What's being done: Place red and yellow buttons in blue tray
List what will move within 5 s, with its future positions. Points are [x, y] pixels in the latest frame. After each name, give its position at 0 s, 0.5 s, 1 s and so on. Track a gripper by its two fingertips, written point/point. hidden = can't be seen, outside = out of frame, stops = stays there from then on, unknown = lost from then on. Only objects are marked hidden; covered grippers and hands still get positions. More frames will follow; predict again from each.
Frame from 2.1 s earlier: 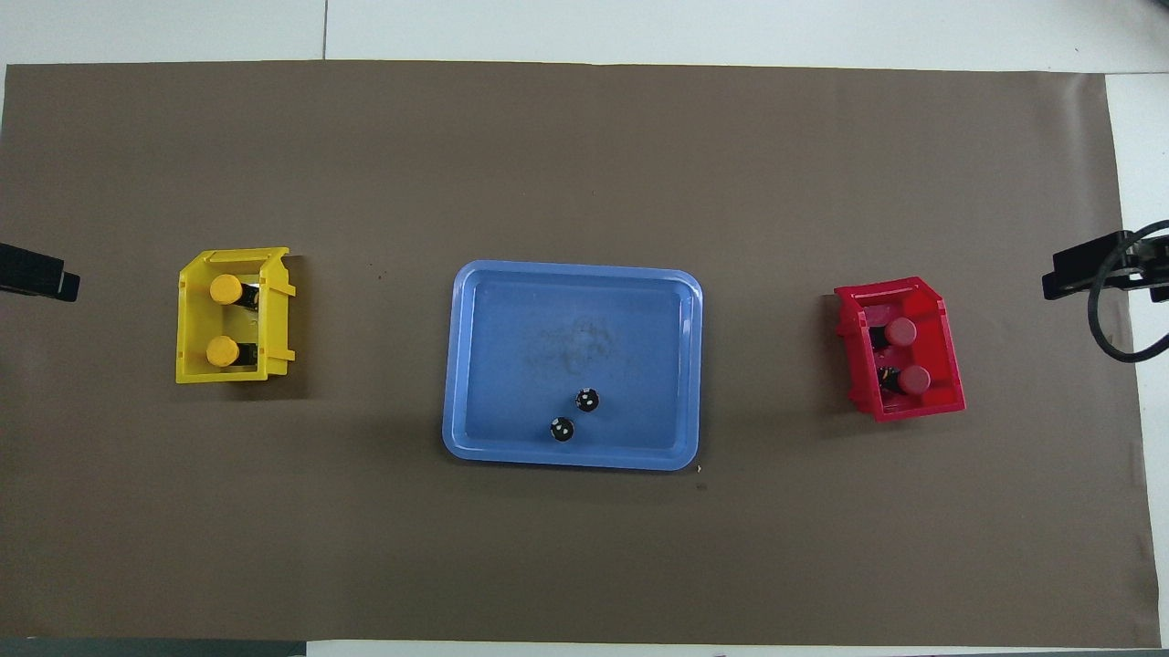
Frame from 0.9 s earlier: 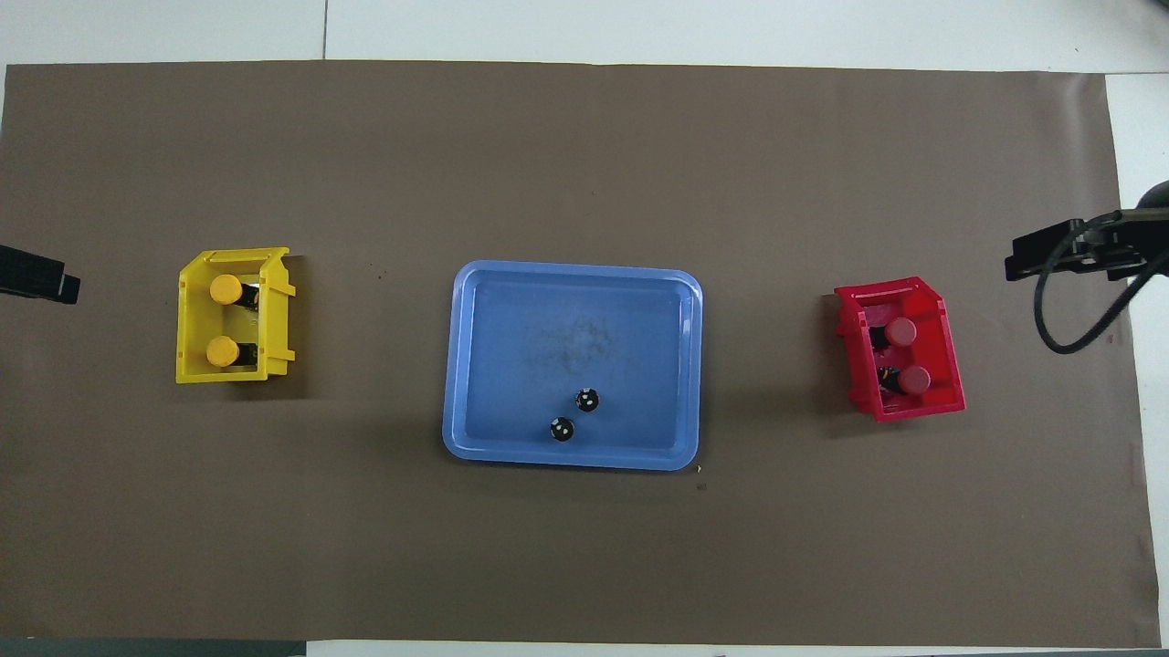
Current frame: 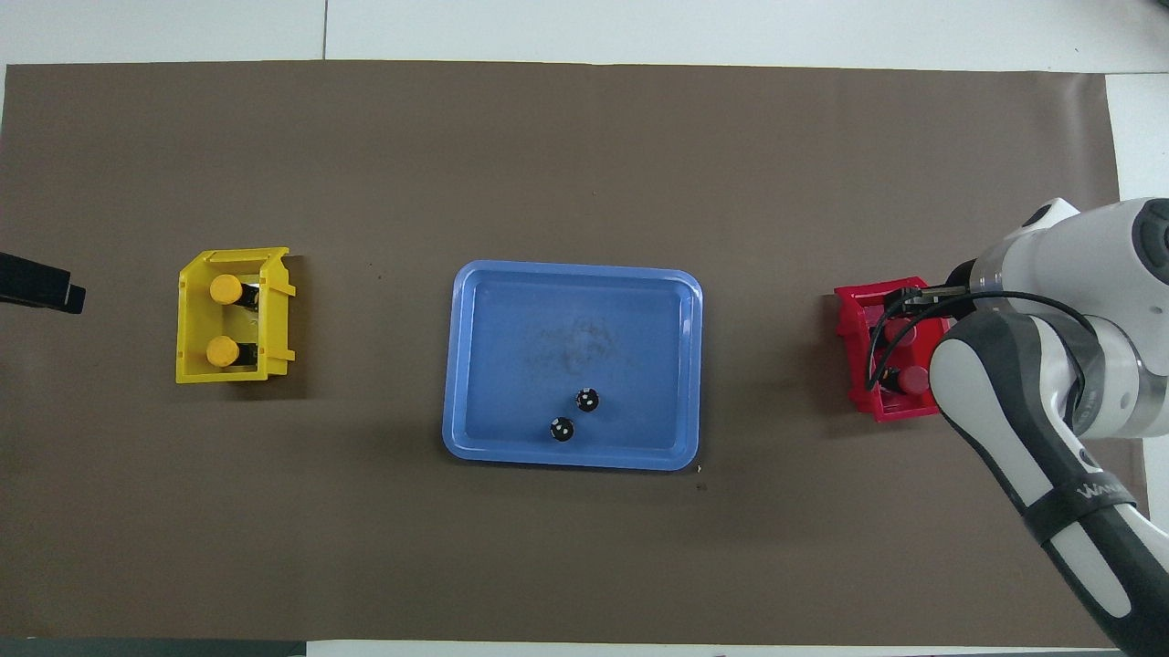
red push button: [895, 334] [895, 334] [895, 334] [895, 334] [875, 312] [830, 261] hidden hidden hidden [595, 318] [595, 318]
yellow push button: [232, 290] [232, 290] [232, 290] [232, 290] [232, 290] [232, 290] [232, 290] [232, 290] [232, 290] [232, 290] [220, 258]
robot's left gripper: [67, 298]/outside [67, 302]/outside [55, 302]/outside [48, 303]/outside [46, 291]/outside [135, 277]/[55, 278] [222, 273]/[166, 275] [234, 282]/[184, 284] [237, 291]/[196, 292] [237, 289]/[207, 289] [175, 248]/[135, 247]
robot's right gripper: [944, 310]/[892, 312] [935, 318]/[887, 319] [926, 325]/[882, 327] [918, 330]/[883, 333] [922, 317]/[892, 320] [888, 245]/[852, 247] [633, 296]/[602, 293] [616, 311]/[587, 308] [620, 314]/[582, 310] [696, 259]/[642, 256] [932, 306]/[879, 314]

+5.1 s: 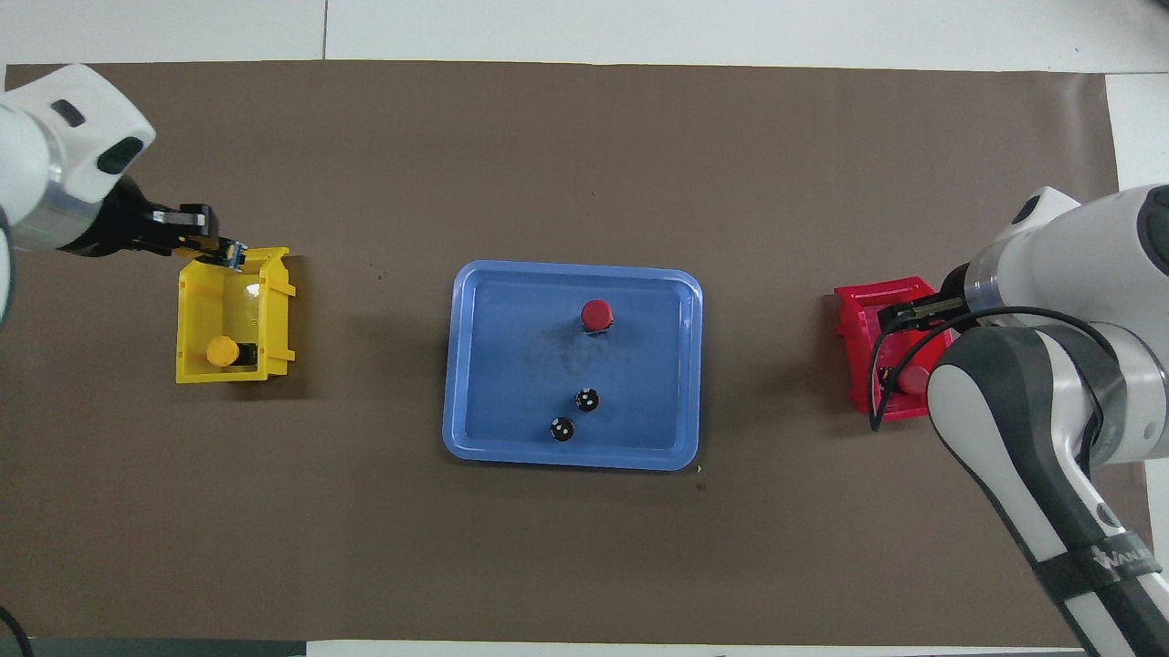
red push button: [908, 380] [908, 380] [908, 380] [908, 380] [907, 362] [880, 297] hidden hidden [651, 315] stops
yellow push button: [217, 252] [437, 278] [539, 317] stops
robot's left gripper: [214, 243]/[174, 243] [452, 273]/[419, 273] [540, 311]/[509, 312] [546, 321]/[516, 321] [547, 323]/[508, 324] [485, 310]/[406, 314] [193, 280]/[96, 278] [140, 257]/[50, 259] [208, 306]/[156, 308] [235, 336]/[189, 337] [239, 345]/[204, 346]
robot's right gripper: [942, 316]/[890, 325] [940, 352]/[894, 363] [933, 366]/[891, 376] [927, 378]/[892, 386] [931, 366]/[901, 372] [875, 284]/[841, 288] [671, 305]/[640, 302] [670, 313]/[640, 310] [682, 311]/[636, 307] [801, 252]/[722, 238] [1036, 270]/[938, 262]

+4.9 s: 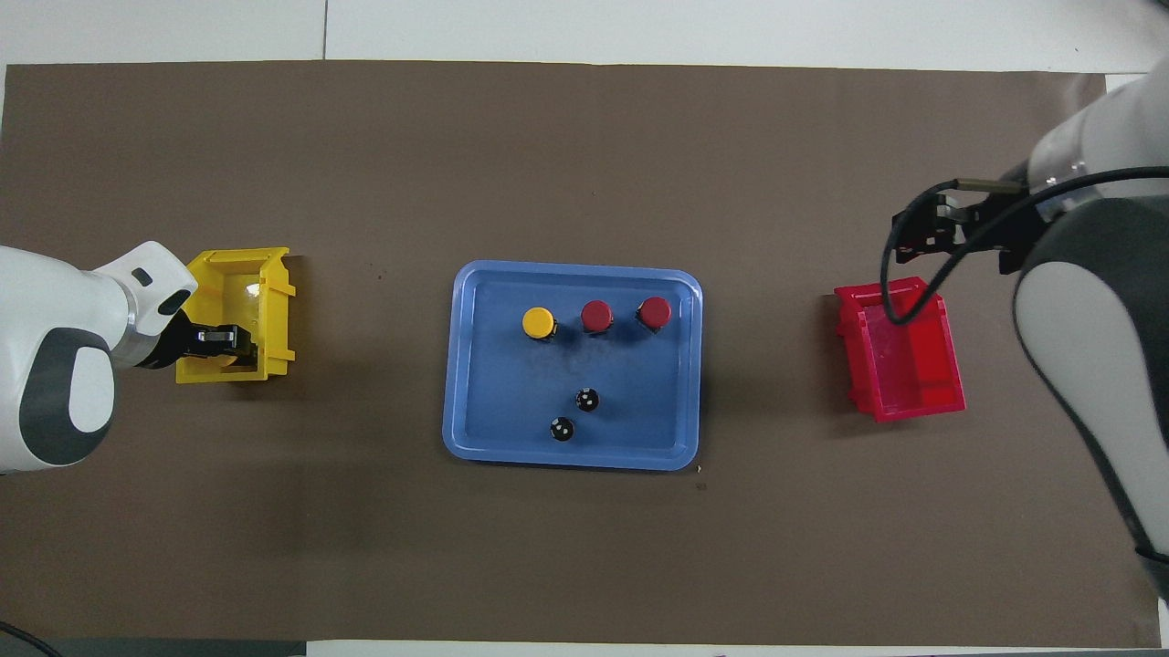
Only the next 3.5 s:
yellow push button: [228, 350] [212, 311] [265, 292] [367, 309] [464, 326] [496, 332] stops
robot's left gripper: [242, 345]/[201, 347] [209, 324]/[178, 325] [302, 285]/[266, 286] [459, 309]/[427, 310] [490, 320]/[460, 320] [504, 324]/[475, 324] [511, 319]/[461, 319] [452, 304]/[377, 308]
robot's right gripper: [1003, 264]/[908, 255] outside/[1069, 294] outside/[1117, 299] outside/[1122, 304] outside/[1113, 296] outside/[1104, 295] stops

